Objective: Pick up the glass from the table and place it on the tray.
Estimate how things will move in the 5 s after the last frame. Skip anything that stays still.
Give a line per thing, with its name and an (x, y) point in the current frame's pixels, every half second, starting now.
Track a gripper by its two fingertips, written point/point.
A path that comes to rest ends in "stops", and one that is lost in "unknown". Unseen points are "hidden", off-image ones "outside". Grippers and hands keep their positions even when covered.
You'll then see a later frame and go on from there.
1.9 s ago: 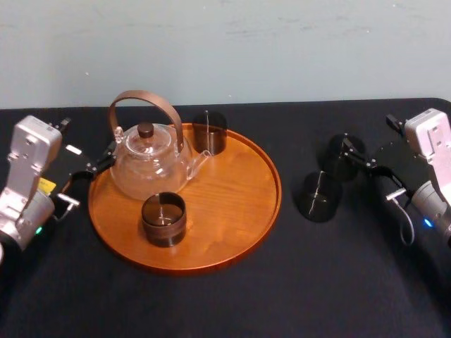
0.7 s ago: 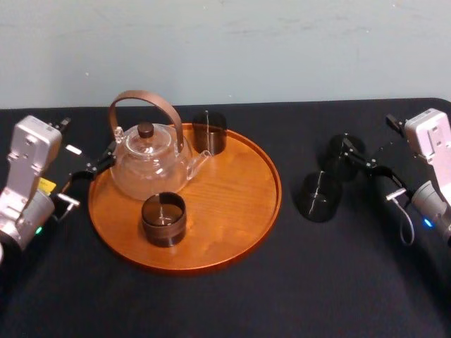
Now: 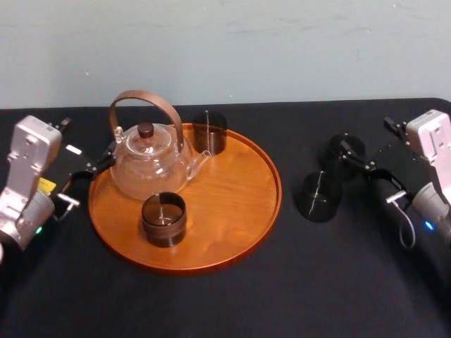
robot's right gripper: (345, 139)/(385, 118) (333, 163)/(372, 140) (324, 176)/(361, 152) (319, 183)/(356, 160) (318, 193)/(353, 170) (317, 201)/(351, 179) (319, 203)/(353, 183) (319, 205)/(351, 186) (314, 203)/(346, 184) (308, 200)/(340, 181) (302, 201)/(333, 183)

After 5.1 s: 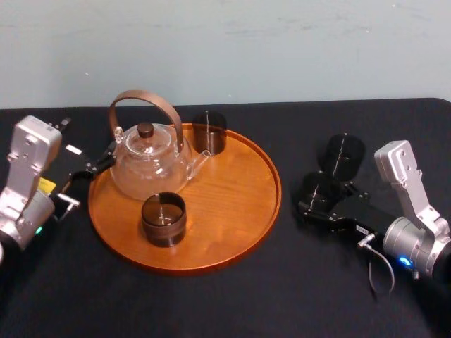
smoky glass cup: (318, 196) (316, 196) (316, 197) (316, 197) (314, 196) (311, 192) (308, 188) (295, 186) (266, 186) (242, 196) (231, 201)
robot's right gripper: (301, 201)/(332, 182) (298, 201)/(329, 182) (299, 201)/(330, 182) (300, 200)/(328, 182) (300, 200)/(328, 182) (299, 196)/(327, 177) (291, 192)/(320, 173) (275, 191)/(304, 170) (249, 192)/(277, 169) (222, 204)/(250, 179) (213, 205)/(240, 182)

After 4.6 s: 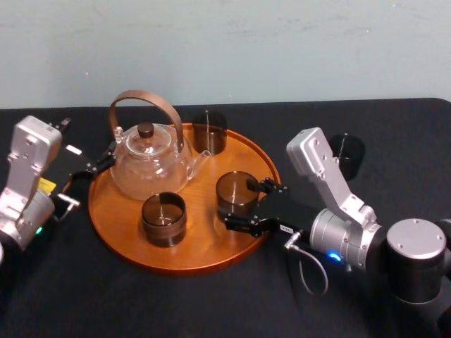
smoky glass cup: (237, 198) (229, 201) (222, 205) (222, 211) (226, 215) stops
robot's right gripper: (219, 205)/(247, 181) (212, 206)/(239, 182) (203, 212)/(230, 189) (205, 218)/(232, 195) (209, 221)/(235, 199) (208, 222)/(234, 199) (208, 224)/(237, 199) (212, 219)/(242, 192) (223, 208)/(254, 181) (261, 201)/(292, 176) (300, 194)/(333, 174)

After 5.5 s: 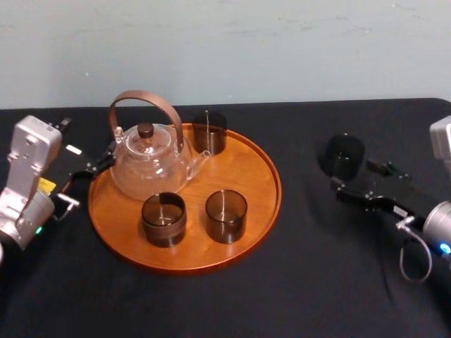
smoky glass cup: (344, 157) (344, 157) (344, 157) (344, 157) (344, 157) (344, 157) (344, 156) (344, 156) (344, 156) (343, 154) (336, 148)
robot's right gripper: (334, 176)/(368, 161) (349, 161)/(384, 149) (351, 157)/(386, 146) (345, 153)/(379, 143) (340, 150)/(373, 140) (335, 148)/(367, 139) (330, 149)/(362, 140) (330, 149)/(362, 140) (332, 149)/(360, 140) (330, 148)/(359, 139) (323, 143)/(353, 131)

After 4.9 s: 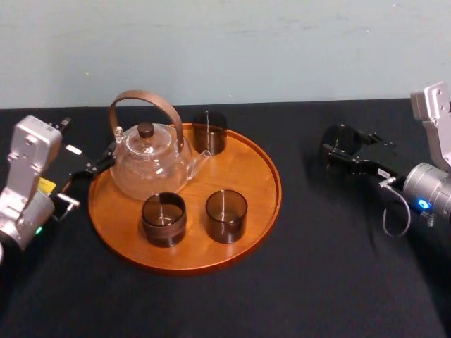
smoky glass cup: (340, 149) (319, 146) (290, 149) (271, 152) (261, 150) (253, 153) (251, 158) (250, 163) (249, 166) stops
robot's right gripper: (326, 143)/(355, 132) (305, 143)/(334, 128) (277, 146)/(305, 130) (256, 149)/(283, 132) (247, 147)/(273, 130) (239, 150)/(265, 133) (235, 154)/(260, 137) (236, 157)/(261, 139) (235, 158)/(263, 139) (242, 156)/(270, 138) (259, 149)/(288, 126)

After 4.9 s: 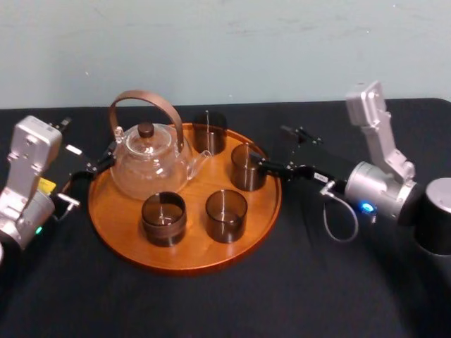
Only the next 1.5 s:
robot's right gripper: (253, 149)/(282, 127) (295, 143)/(326, 123) (332, 138)/(365, 125) (344, 142)/(378, 132)

